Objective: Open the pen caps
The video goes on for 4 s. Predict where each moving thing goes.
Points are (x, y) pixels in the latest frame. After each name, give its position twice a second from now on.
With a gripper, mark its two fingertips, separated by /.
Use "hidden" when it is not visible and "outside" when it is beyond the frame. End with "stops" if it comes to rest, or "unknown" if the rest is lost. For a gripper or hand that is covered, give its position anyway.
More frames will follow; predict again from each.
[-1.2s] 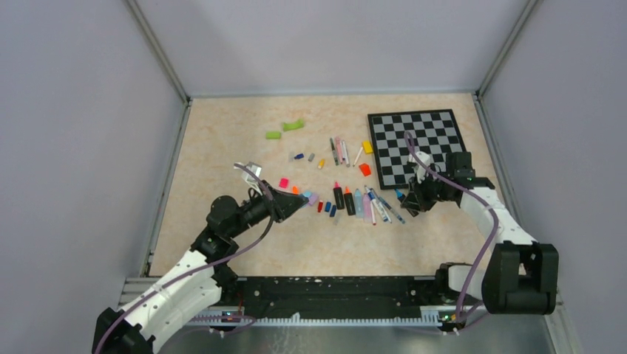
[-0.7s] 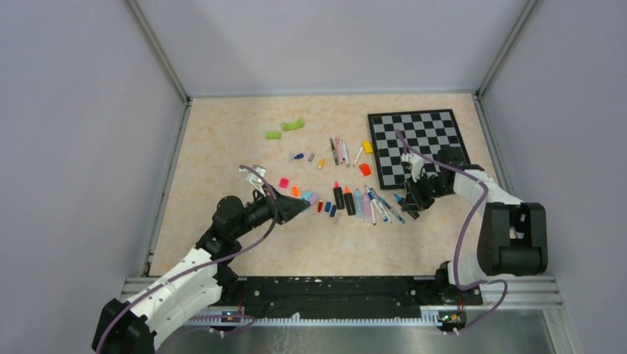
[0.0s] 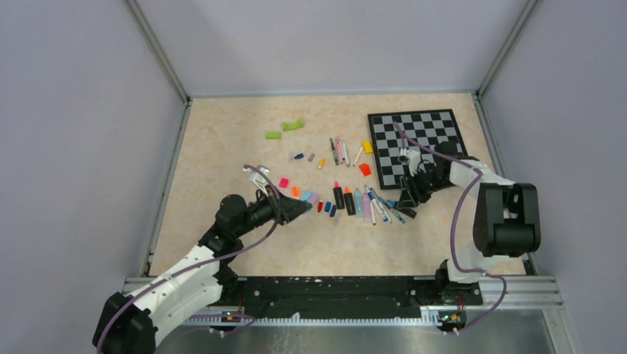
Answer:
blue highlighter cap: (308, 205) (332, 221) hidden (346, 223) stops
robot's left gripper: (310, 204)/(311, 204) (334, 219)/(335, 220) (345, 226)/(347, 227) (342, 220)/(351, 224) (327, 175)/(350, 187) (247, 123)/(274, 127) (243, 129)/(270, 135) (243, 135)/(269, 141) (246, 139)/(272, 145)
robot's right gripper: (398, 206)/(403, 202) (408, 192)/(414, 185) (410, 192)/(417, 185) (411, 191)/(418, 185) (419, 187)/(430, 178) (447, 130)/(481, 116) (448, 130)/(482, 122) (447, 133)/(480, 128) (449, 135)/(483, 130)

